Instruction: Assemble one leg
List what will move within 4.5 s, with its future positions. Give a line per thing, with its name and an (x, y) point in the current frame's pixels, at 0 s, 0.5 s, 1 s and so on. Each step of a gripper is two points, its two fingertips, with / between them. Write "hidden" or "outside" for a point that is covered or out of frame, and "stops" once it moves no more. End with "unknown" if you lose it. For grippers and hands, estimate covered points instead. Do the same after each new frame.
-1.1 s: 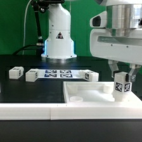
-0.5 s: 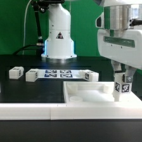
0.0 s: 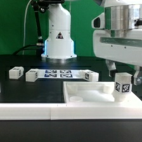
gripper: (117, 77)/(133, 83) (111, 79)/(138, 82) (110, 79)/(137, 80) (111, 81)/(137, 80) (118, 81)/(130, 80) (116, 80)/(128, 81) (119, 80)/(128, 82) (121, 79)/(126, 82) (120, 78)/(129, 84) (116, 78)/(134, 84)

